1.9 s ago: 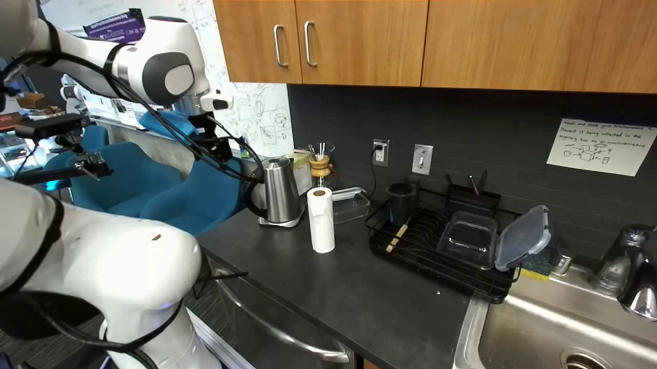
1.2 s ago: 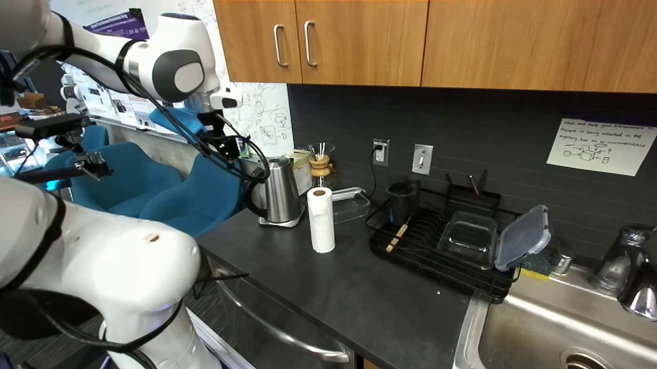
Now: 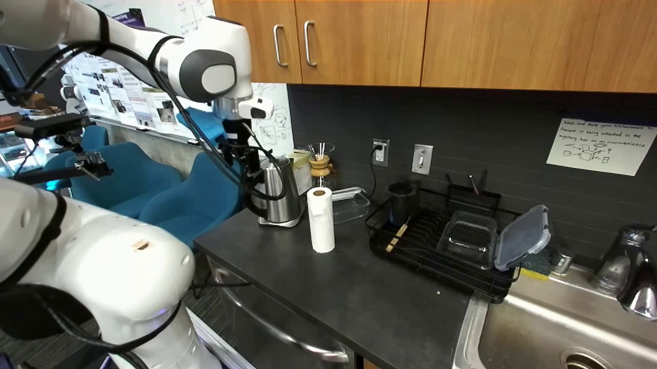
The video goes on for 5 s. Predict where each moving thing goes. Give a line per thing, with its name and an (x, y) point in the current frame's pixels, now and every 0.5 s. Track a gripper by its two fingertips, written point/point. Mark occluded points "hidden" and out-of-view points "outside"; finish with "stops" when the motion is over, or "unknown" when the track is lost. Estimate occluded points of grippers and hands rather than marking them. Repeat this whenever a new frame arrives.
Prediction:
gripper: (249, 182)/(230, 168) (248, 192)/(229, 177) (251, 192)/(231, 176) (258, 184)/(238, 170) (274, 183)/(252, 169) (277, 183)/(254, 169) (283, 183)/(259, 171) (291, 186)/(269, 177) (288, 188)/(267, 179) (280, 186)/(259, 175) (292, 207)/(269, 197)

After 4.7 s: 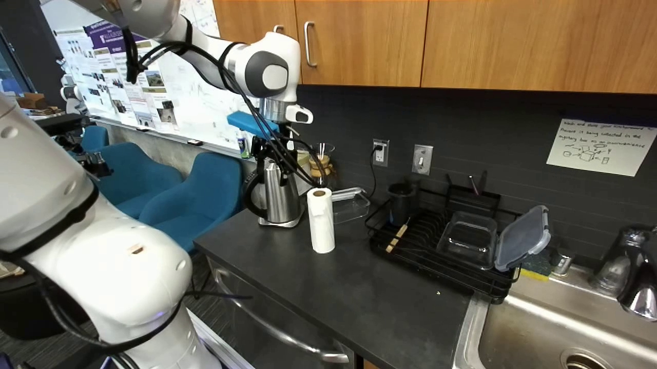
gripper: (283, 186)/(261, 175) (293, 215)/(270, 205) (296, 218)/(273, 208) (302, 207)/(279, 197) (303, 216)/(281, 205) (306, 218)/(284, 206) (321, 213)/(300, 206) stops

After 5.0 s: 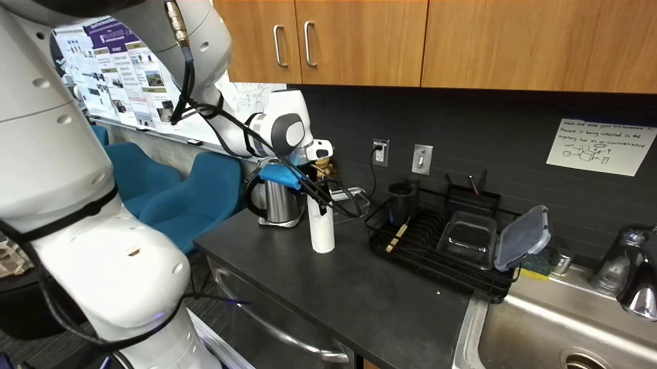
gripper: (323, 213)/(302, 206) (325, 214)/(304, 206) (325, 214)/(304, 206) (325, 214)/(304, 206) (325, 214)/(304, 206) (325, 214)/(304, 206) (325, 214)/(304, 206) (320, 215)/(309, 211) stops

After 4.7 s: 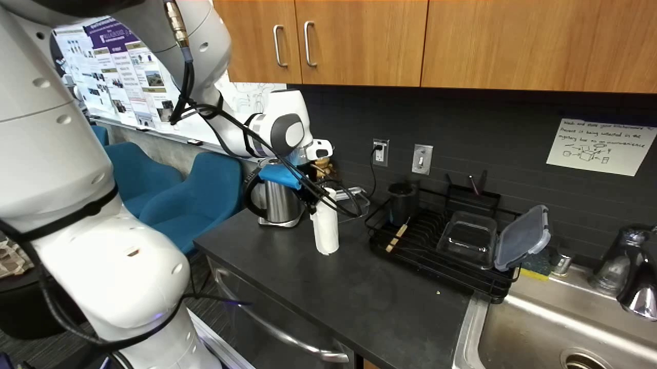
white paper towel roll: (325, 221) (323, 221) (322, 221) (319, 221) (316, 220) (314, 220) (312, 220) (308, 220) (305, 219) (302, 219) (298, 219)
gripper: (313, 213)/(313, 213) (305, 210)/(305, 210) (300, 209)/(299, 209) (298, 206)/(298, 206) (293, 203)/(293, 203) (292, 204)/(291, 204) (287, 206)/(287, 206) (281, 206)/(280, 206) (276, 206)/(276, 206) (272, 205)/(272, 205) (267, 200)/(267, 200)

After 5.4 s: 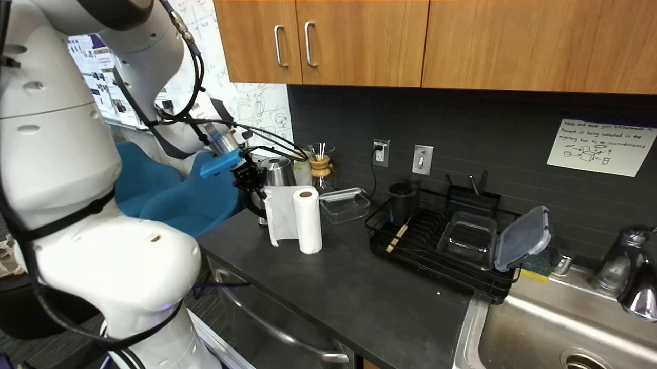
gripper: (265, 198)/(265, 198) (262, 199)/(262, 199) (253, 200)/(253, 200) (249, 200)/(248, 200) stops

